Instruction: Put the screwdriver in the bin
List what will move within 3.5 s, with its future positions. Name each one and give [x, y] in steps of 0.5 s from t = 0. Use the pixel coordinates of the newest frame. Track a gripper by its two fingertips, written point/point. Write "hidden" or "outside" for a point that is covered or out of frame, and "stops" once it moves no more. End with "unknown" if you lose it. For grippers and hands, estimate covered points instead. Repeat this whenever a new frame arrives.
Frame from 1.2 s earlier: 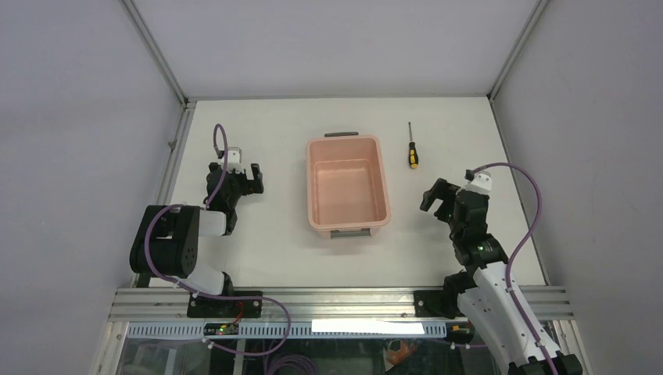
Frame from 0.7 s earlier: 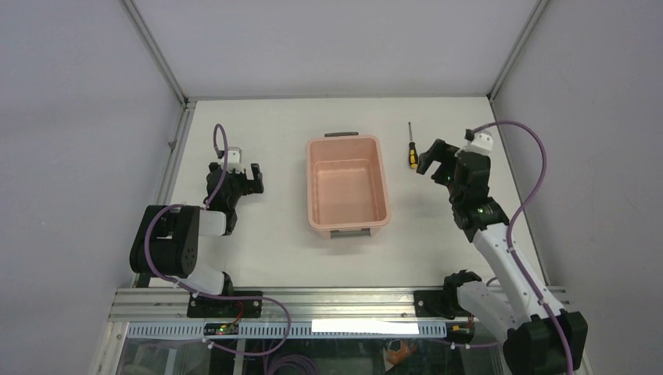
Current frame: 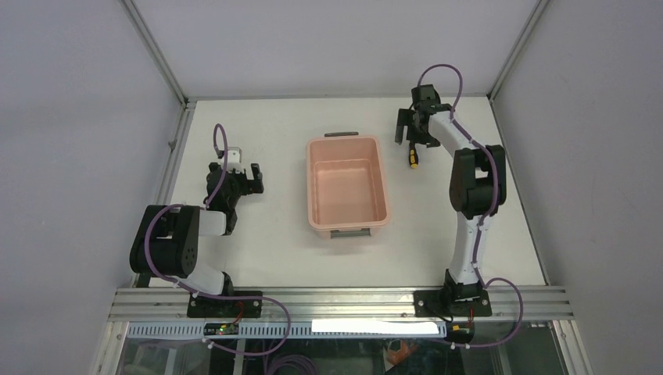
black and yellow screwdriver: [412, 148] [413, 145] [411, 133] [376, 124] [351, 164] [346, 197] stops
robot's right gripper: [402, 142]/[427, 145] [413, 157]/[415, 157] [422, 139]/[428, 139] [371, 134]/[378, 133] [348, 180]/[355, 180] [344, 213]/[351, 213] [337, 201]/[356, 200] [353, 140]/[388, 138]

